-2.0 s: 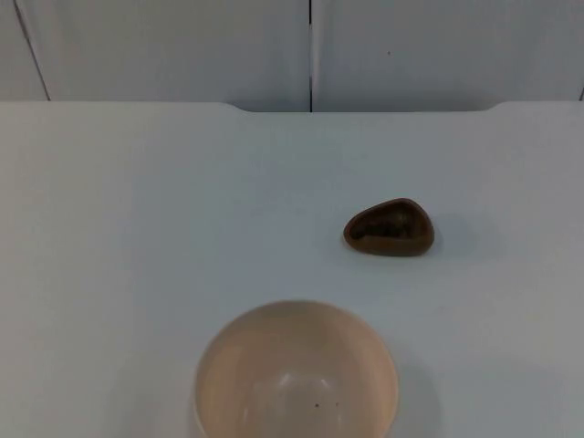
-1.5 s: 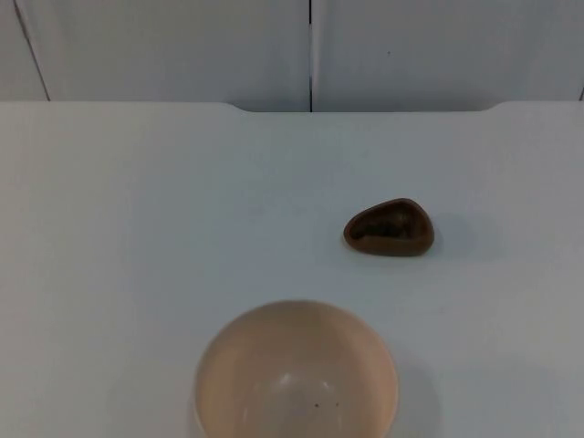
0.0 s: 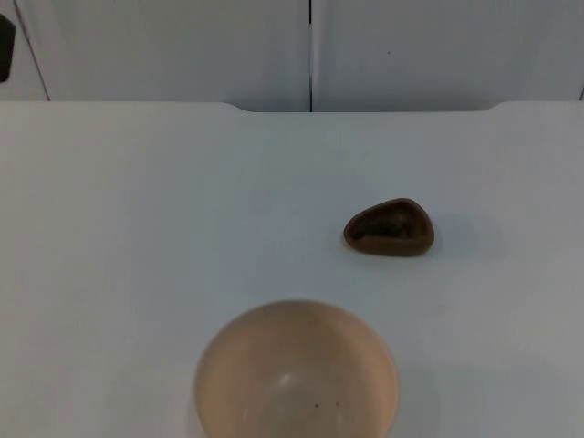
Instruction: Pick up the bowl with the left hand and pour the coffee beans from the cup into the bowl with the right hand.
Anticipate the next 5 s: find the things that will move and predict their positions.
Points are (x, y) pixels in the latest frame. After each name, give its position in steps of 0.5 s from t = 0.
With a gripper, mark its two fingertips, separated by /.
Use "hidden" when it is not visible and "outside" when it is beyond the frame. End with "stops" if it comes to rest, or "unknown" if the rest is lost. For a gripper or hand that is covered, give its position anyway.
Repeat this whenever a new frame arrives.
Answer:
beige plastic bowl: (297, 392) (297, 392) (297, 392) (297, 392) (297, 392) (297, 392) (297, 392) (295, 392) (295, 392) (286, 389) (265, 378)
robot's left gripper: outside outside/(74, 147) (96, 242)/(201, 253) (155, 297)/(260, 305) (127, 334)/(234, 336) (138, 346)/(240, 333) (142, 352)/(240, 345) (124, 398)/(217, 390) (129, 405)/(219, 391) (139, 402)/(211, 388) (169, 396)/(189, 390)

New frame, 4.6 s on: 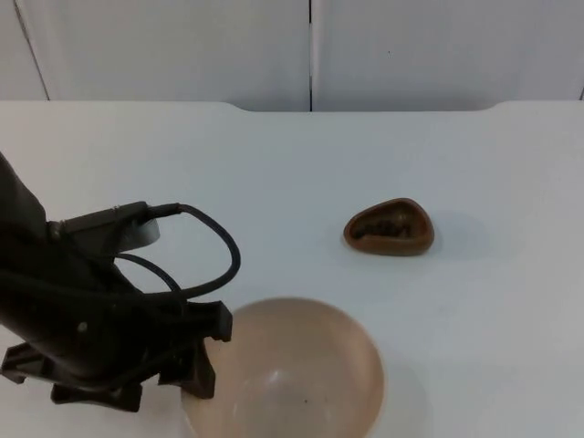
beige plastic bowl: (284, 389) (260, 376) (252, 338) (253, 285) (253, 243) (252, 245) (252, 244) (254, 240) (256, 238) (255, 231) (255, 226)
robot's left gripper: (144, 401)/(206, 389) (177, 394)/(181, 393) (211, 340)/(212, 340) (189, 246)/(190, 246) (181, 240)/(182, 240) (179, 243)/(180, 243) (179, 241)/(180, 241) (181, 239)/(182, 239) (184, 239)/(184, 239) (189, 239)/(190, 239) (162, 231)/(163, 231)
robot's right gripper: outside outside outside outside outside outside outside outside outside outside (530, 9)/outside

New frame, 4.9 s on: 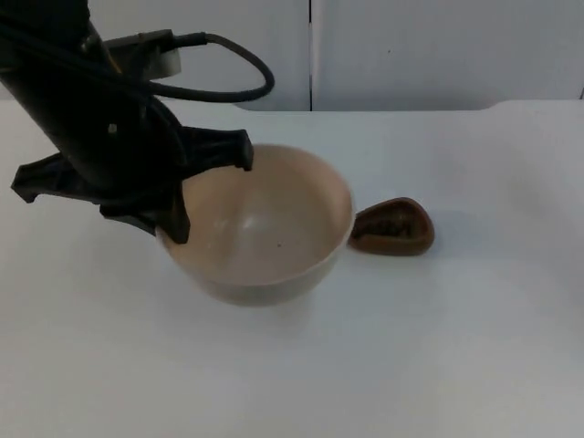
beige plastic bowl: (255, 224) (258, 233) (262, 242) (267, 251) (272, 260) (276, 269) (276, 269) (276, 269) (276, 269) (275, 263) (273, 252)
brown wooden cup: (391, 228) (391, 228) (391, 228) (391, 228) (391, 228) (391, 228) (391, 228) (394, 225) (401, 210) (420, 169) (447, 110)
coffee beans: (383, 229) (383, 229) (383, 229) (383, 229) (383, 229) (383, 229) (383, 229) (387, 225) (393, 212) (411, 171) (436, 112)
robot's left gripper: (176, 234)/(177, 234) (150, 227)/(151, 227) (161, 231)/(162, 230) (186, 266)/(187, 266) (194, 271)/(195, 271) stops
robot's right gripper: outside (467, 53)/(549, 46) (436, 134)/(515, 129) (422, 172)/(500, 166) (405, 194)/(477, 187) (405, 219)/(466, 214) (408, 229)/(457, 224) (419, 228)/(452, 224) (430, 216)/(438, 215) (449, 172)/(457, 171) (531, 61)/(541, 58)

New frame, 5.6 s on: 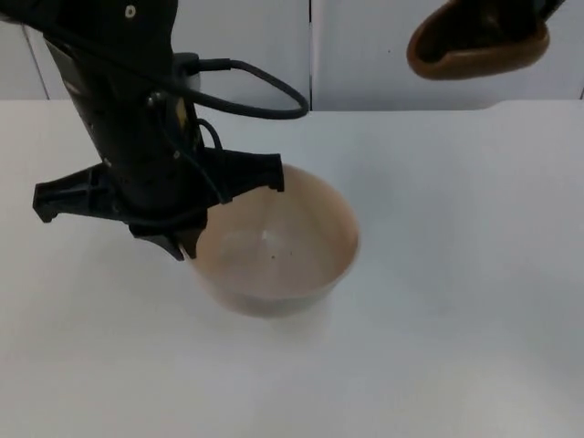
brown wooden cup: (479, 38) (422, 54) (384, 67) (372, 28) (361, 5) (351, 1) (336, 1) (316, 0) (305, 0) (310, 4) (334, 27)
coffee beans: (465, 40) (408, 66) (370, 80) (353, 42) (339, 18) (328, 21) (310, 111) (284, 275) stops
robot's right gripper: (508, 27)/(519, 24) (448, 50)/(459, 45) (415, 58)/(425, 52) (394, 1)/outside outside outside outside outside outside outside outside

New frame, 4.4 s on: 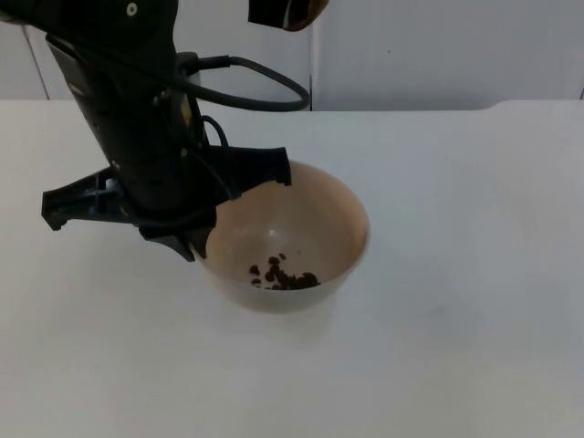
beige plastic bowl: (281, 236) (281, 236) (280, 236) (280, 236) (279, 236) (263, 233) (219, 195) (226, 233) (229, 250) (228, 253) (226, 256)
brown wooden cup: (306, 0) (329, 22) (353, 44) (377, 67) (394, 68) (415, 52) (458, 124) (472, 182) (475, 237) (471, 253) (467, 260)
coffee beans: (284, 277) (284, 277) (284, 277) (284, 276) (284, 276) (271, 276) (238, 229) (242, 265) (244, 281) (241, 283) (237, 288)
robot's left gripper: (199, 248)/(200, 248) (198, 249)/(199, 249) (198, 249)/(199, 249) (198, 249)/(199, 249) (198, 249)/(199, 249) (184, 240)/(185, 240) (152, 216)/(153, 216) (165, 268)/(166, 268) stops
robot's right gripper: outside outside outside (397, 35)/(405, 26) (420, 62)/(429, 58) (444, 49)/(453, 47) (483, 120)/(491, 119) (510, 196)/(519, 196) (506, 236)/(515, 236) (499, 266)/(507, 266) (498, 265)/(506, 265)

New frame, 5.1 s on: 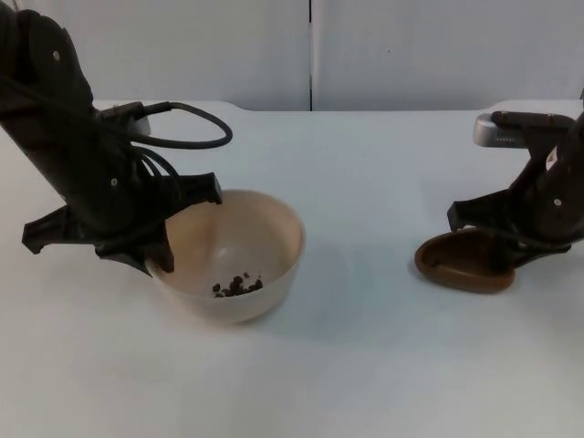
robot's left gripper: (159, 268)/(169, 265) (131, 277)/(196, 259) (124, 193)/(192, 174) outside outside outside outside outside outside outside outside
robot's right gripper: (497, 265)/(506, 265) (497, 265)/(506, 265) (472, 249)/(536, 251) (537, 33)/outside outside outside outside outside outside outside outside

